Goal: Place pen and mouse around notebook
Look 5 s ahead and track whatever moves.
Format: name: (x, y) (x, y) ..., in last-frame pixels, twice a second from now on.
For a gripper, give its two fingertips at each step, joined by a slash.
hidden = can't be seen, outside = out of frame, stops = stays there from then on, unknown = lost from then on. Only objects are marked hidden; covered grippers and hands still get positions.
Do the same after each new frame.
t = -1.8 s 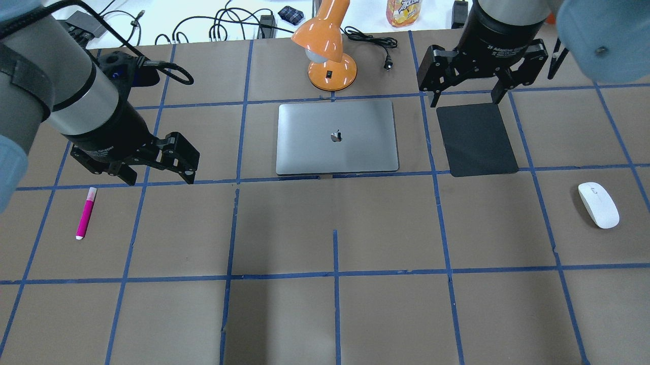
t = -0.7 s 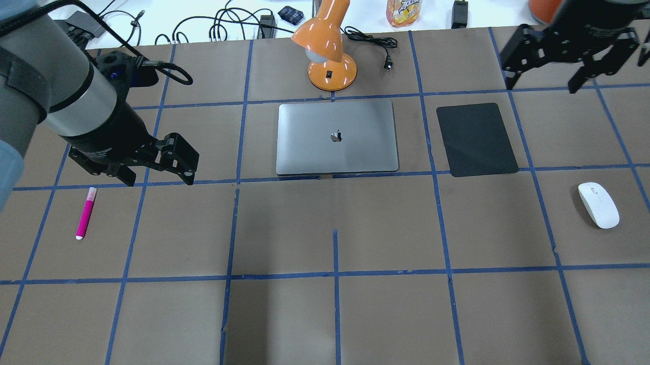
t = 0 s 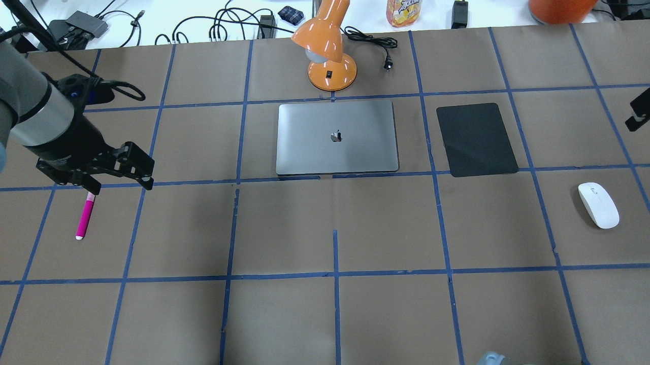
pink marker pen: (86, 213) (86, 213) (86, 213) (86, 213) (86, 213) (86, 213) (84, 211) (81, 209) (92, 198) (149, 193) (206, 187)
white computer mouse: (598, 205) (598, 205) (598, 205) (598, 205) (598, 205) (602, 200) (570, 180) (527, 154) (487, 133) (484, 133) (480, 134)
robot's left gripper: (102, 190)/(150, 186) (53, 203)/(94, 203) (47, 210)/(85, 209) (55, 207)/(90, 206) (64, 207)/(98, 206) (74, 210)/(103, 209) (83, 209)/(95, 209) (76, 210)/(83, 210) (90, 195)/(97, 193) (136, 180)/(142, 177) (191, 177)/(196, 172)
robot's right gripper: (630, 126)/outside (614, 163)/outside (583, 190)/(616, 180) (578, 197)/(610, 188) (578, 201)/(606, 193) (582, 198)/(603, 192) (584, 168)/(607, 165) (525, 135)/(548, 134) (474, 125)/(495, 125) (468, 122)/(490, 122) (465, 121)/(498, 120)

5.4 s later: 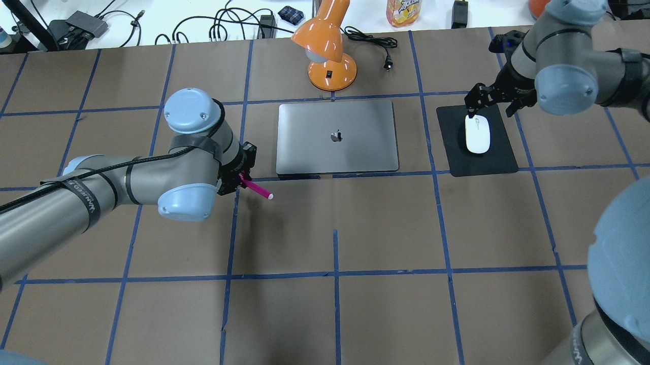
pink marker pen: (249, 184) (294, 201) (317, 204) (328, 200) (334, 200) stops
robot's left gripper: (242, 186)/(246, 180) (291, 205)/(294, 199) (312, 204)/(314, 198) (319, 200)/(321, 194) (329, 204)/(330, 197) (328, 210)/(333, 191) (297, 197)/(319, 168) (241, 172)/(275, 154) (178, 147)/(222, 136) (155, 143)/(204, 136) (134, 151)/(184, 150)
robot's right gripper: (471, 115)/(506, 114) (457, 103)/(501, 106) (443, 86)/(498, 93) (441, 84)/(499, 88) (440, 84)/(497, 85) (439, 86)/(495, 84) (439, 94)/(496, 92) (442, 105)/(498, 103) stops

